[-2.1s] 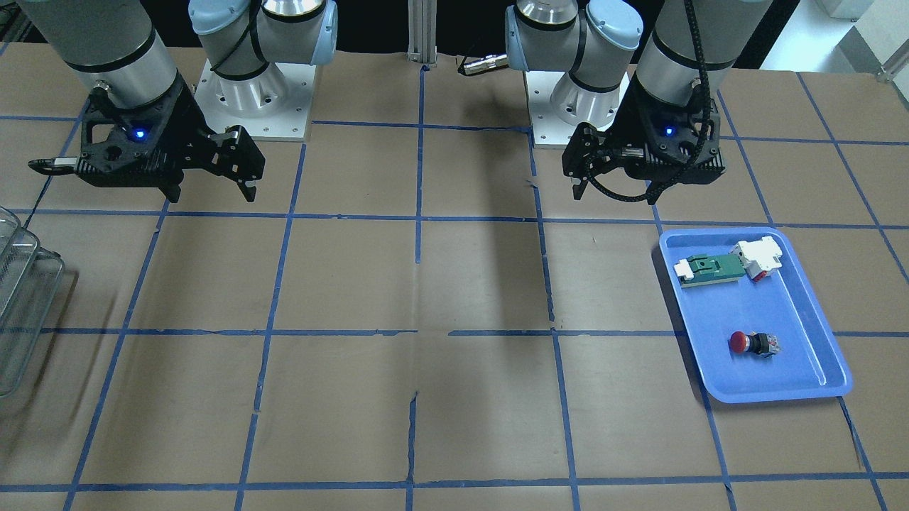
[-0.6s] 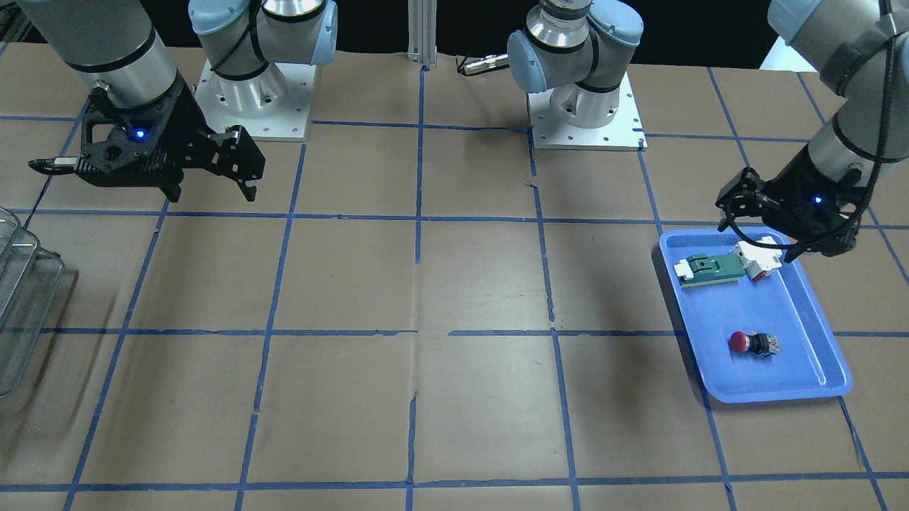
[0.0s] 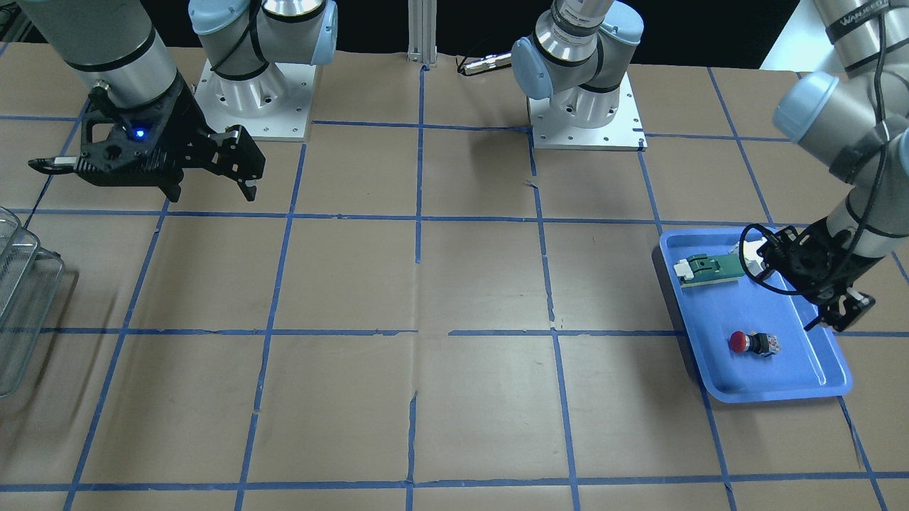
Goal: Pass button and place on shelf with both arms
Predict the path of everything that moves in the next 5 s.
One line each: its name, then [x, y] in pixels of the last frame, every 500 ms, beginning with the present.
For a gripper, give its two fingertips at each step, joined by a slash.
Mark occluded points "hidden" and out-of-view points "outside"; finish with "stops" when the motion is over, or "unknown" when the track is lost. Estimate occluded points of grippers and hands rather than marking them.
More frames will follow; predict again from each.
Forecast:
red push button: [754, 343] [754, 343] [754, 343] [754, 343] [754, 343] [753, 339] [709, 331] [621, 308] [516, 272] [411, 236] [342, 202]
robot's left gripper: [804, 327]/[760, 283] [779, 358]/[755, 310] [772, 364]/[753, 318] [769, 365]/[751, 320] [764, 360]/[751, 327] [767, 355]/[760, 334] [730, 348]/[725, 327] [617, 337]/[616, 315] [488, 314]/[489, 290] [386, 267]/[388, 242] [351, 224]/[354, 199]
robot's right gripper: [250, 196]/[180, 197] [250, 196]/[180, 197] [250, 196]/[180, 197] [250, 196]/[180, 197] [249, 196]/[179, 197] [249, 196]/[179, 197] [240, 197]/[169, 197] [215, 199]/[143, 199] [237, 181]/[164, 202] [275, 129]/[216, 182] [269, 115]/[234, 174]

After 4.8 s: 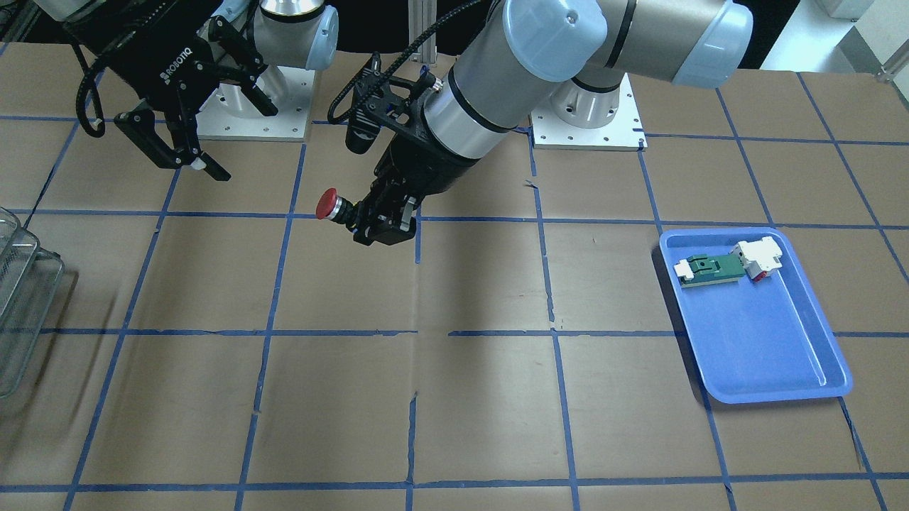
red push button: [345, 213] [336, 183] [327, 153] [320, 127] [322, 126] [324, 124] stops
robot's left gripper: [359, 239]/[362, 214] [340, 199]/[344, 175] [338, 169]/[342, 146] [335, 157]/[340, 134] [335, 154]/[340, 131] stops
robot's right gripper: [272, 116]/[229, 176] [280, 106]/[260, 163] [296, 101]/[279, 158] [306, 87]/[287, 147] [310, 77]/[290, 136] [314, 75]/[296, 133] [317, 77]/[299, 135] [324, 76]/[308, 133] [330, 73]/[314, 129] [332, 90]/[324, 123] [329, 100]/[321, 124]

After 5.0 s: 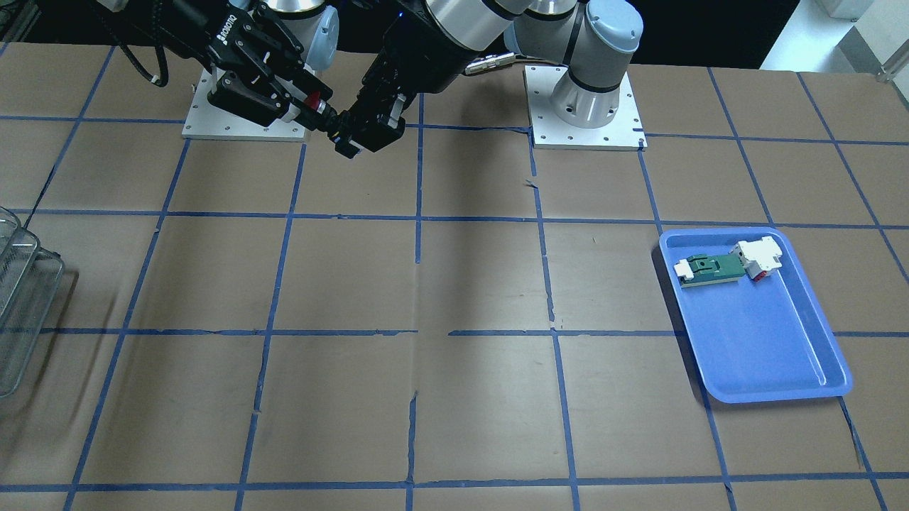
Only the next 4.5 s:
red push button: [330, 118] [301, 137] [273, 155] hidden hidden hidden hidden hidden hidden hidden
robot's left gripper: [341, 151]/[346, 128] [353, 158]/[362, 110] [410, 183]/[401, 130] [497, 208]/[469, 157] [622, 206]/[573, 165] [663, 194]/[599, 170] [661, 190]/[592, 183] [652, 198]/[583, 197] [657, 205]/[586, 207] [656, 204]/[586, 210]
robot's right gripper: [329, 100]/[321, 124] [328, 101]/[321, 125] [297, 119]/[287, 143] [85, 205]/[60, 230] outside outside outside outside [10, 182]/outside [230, 157]/[153, 191]

